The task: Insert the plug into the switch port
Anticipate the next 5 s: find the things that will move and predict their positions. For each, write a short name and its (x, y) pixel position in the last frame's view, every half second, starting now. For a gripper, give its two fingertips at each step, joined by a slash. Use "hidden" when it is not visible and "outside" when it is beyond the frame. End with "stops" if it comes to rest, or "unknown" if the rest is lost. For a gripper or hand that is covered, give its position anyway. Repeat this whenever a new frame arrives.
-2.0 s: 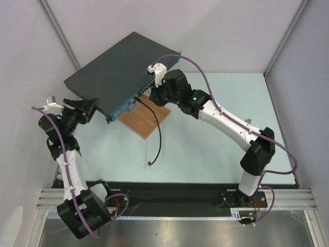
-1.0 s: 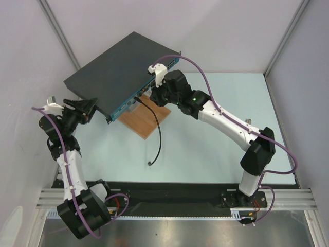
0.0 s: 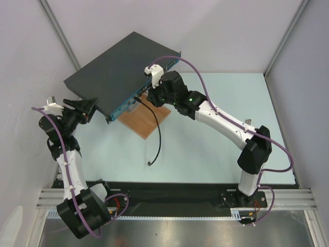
robot's right gripper: (148, 98)/(149, 97) (147, 97)/(148, 96) (146, 96)/(147, 95) (146, 96)/(147, 95) (145, 96)/(146, 95) (142, 95)/(145, 93) (142, 96)/(149, 90) (142, 100)/(153, 89) (153, 105)/(164, 94) (152, 99)/(156, 94) (148, 98)/(152, 94)

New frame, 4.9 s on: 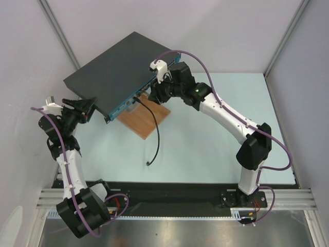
robot's right gripper: (148, 98)/(152, 94) (149, 97)/(151, 94) (145, 95)/(148, 93) (144, 93)/(146, 91) (143, 93)/(145, 92) (143, 92)/(144, 91) (145, 93)/(146, 92) (156, 92)/(159, 89) (145, 91)/(148, 88) (143, 91)/(146, 88) (146, 92)/(148, 90)

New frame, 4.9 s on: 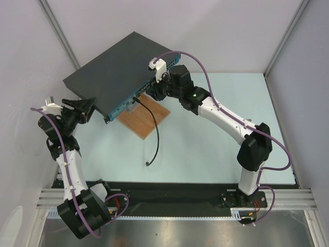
robot's left gripper: (95, 104)/(95, 98) (95, 104)/(95, 97) (95, 104)/(95, 97) (95, 104)/(95, 97) (95, 104)/(95, 98) (95, 104)/(95, 97) (95, 104)/(95, 98) (84, 113)/(84, 102) (75, 93)/(89, 90) (80, 90)/(97, 91) (79, 89)/(96, 90)
robot's right gripper: (146, 92)/(148, 90) (144, 90)/(146, 88) (144, 91)/(147, 88) (143, 90)/(148, 88) (143, 91)/(148, 88) (143, 90)/(148, 88) (149, 97)/(156, 92) (178, 98)/(191, 88) (246, 120)/(260, 119) (245, 128)/(250, 128) (243, 126)/(248, 126)

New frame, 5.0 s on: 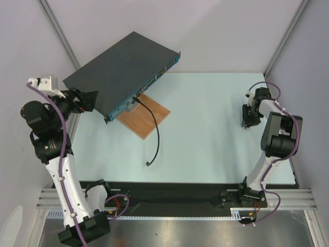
small metal transceiver plug: (246, 124) (243, 123) (221, 94) (195, 79) (177, 79) (173, 82) (173, 85) (176, 104) (177, 108) stops
robot's left gripper: (79, 89)/(96, 90) (79, 85)/(96, 86) (103, 71)/(116, 76) (154, 79)/(161, 88) (171, 86)/(175, 93) (175, 85)/(177, 89) (174, 88)/(174, 88) (174, 104)/(174, 104) (174, 103)/(174, 103) stops
robot's right gripper: (243, 126)/(248, 126) (243, 122)/(244, 122) (224, 97)/(224, 97) (191, 69)/(191, 69) (176, 77)/(176, 76) (171, 81)/(171, 81) (180, 80)/(181, 75) (201, 81)/(208, 75) (188, 111)/(194, 100) (182, 113)/(189, 102) (181, 110)/(182, 108)

